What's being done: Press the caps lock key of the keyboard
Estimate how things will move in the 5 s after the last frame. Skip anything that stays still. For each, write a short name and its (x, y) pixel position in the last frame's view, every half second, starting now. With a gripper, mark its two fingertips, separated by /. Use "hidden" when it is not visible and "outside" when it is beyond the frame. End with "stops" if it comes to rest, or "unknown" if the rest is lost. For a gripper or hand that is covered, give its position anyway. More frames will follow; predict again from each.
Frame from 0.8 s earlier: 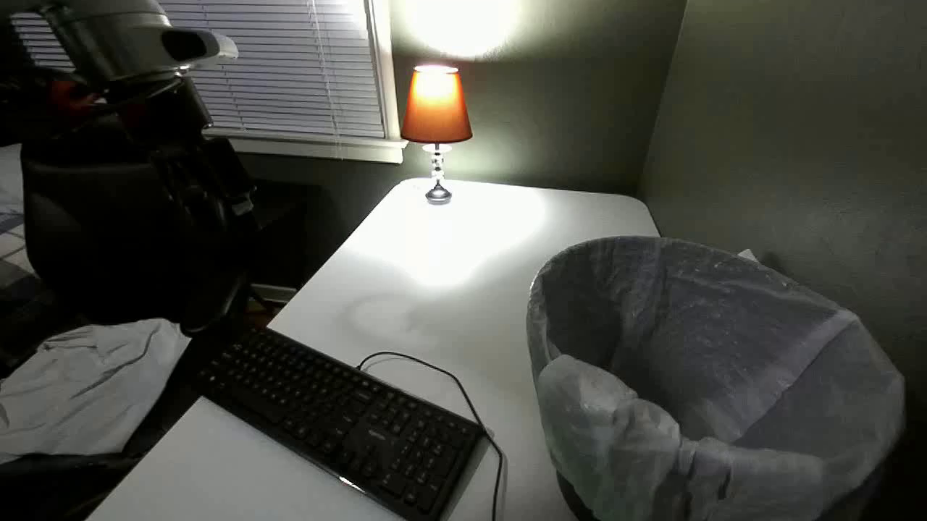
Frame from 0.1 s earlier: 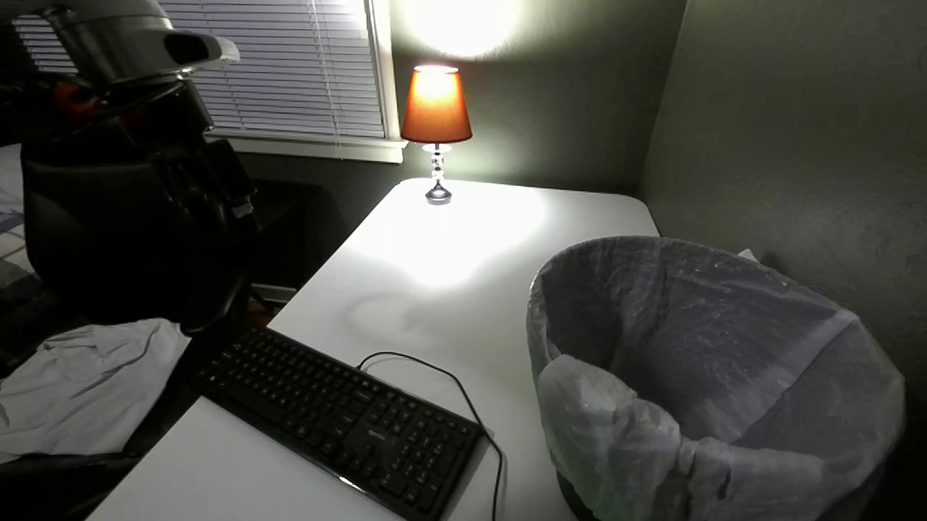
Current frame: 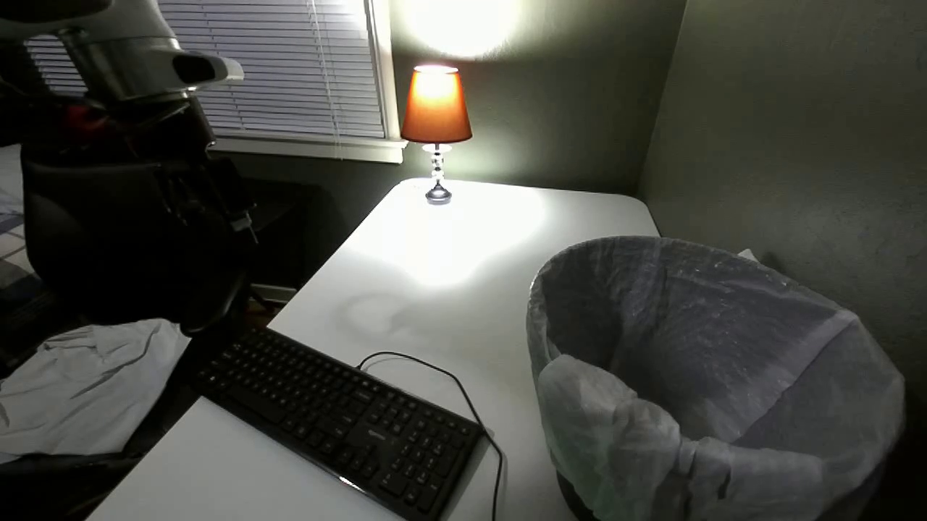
gripper: (251, 246)/(214, 243) (230, 297)/(194, 285) (224, 326)/(197, 313) (217, 334)/(211, 330) (217, 333)/(217, 332) (224, 336)/(224, 336) (225, 341)/(225, 341) (226, 343)/(226, 343) stops

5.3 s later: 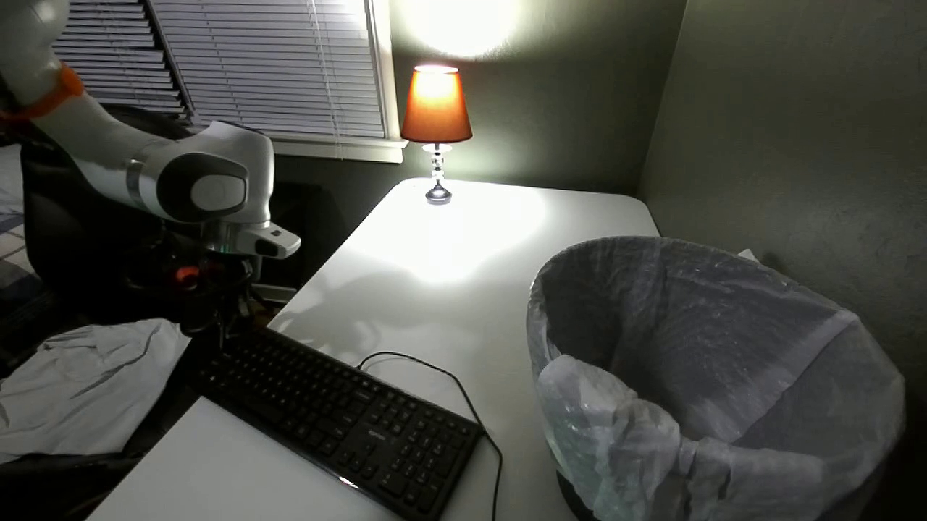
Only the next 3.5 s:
gripper: (231, 348)/(231, 347) (231, 348)/(231, 348) (231, 348)/(231, 348) (229, 344)/(229, 344) (232, 335)/(226, 328) (239, 327)/(226, 310) (234, 314)/(222, 295) (225, 304)/(217, 286)

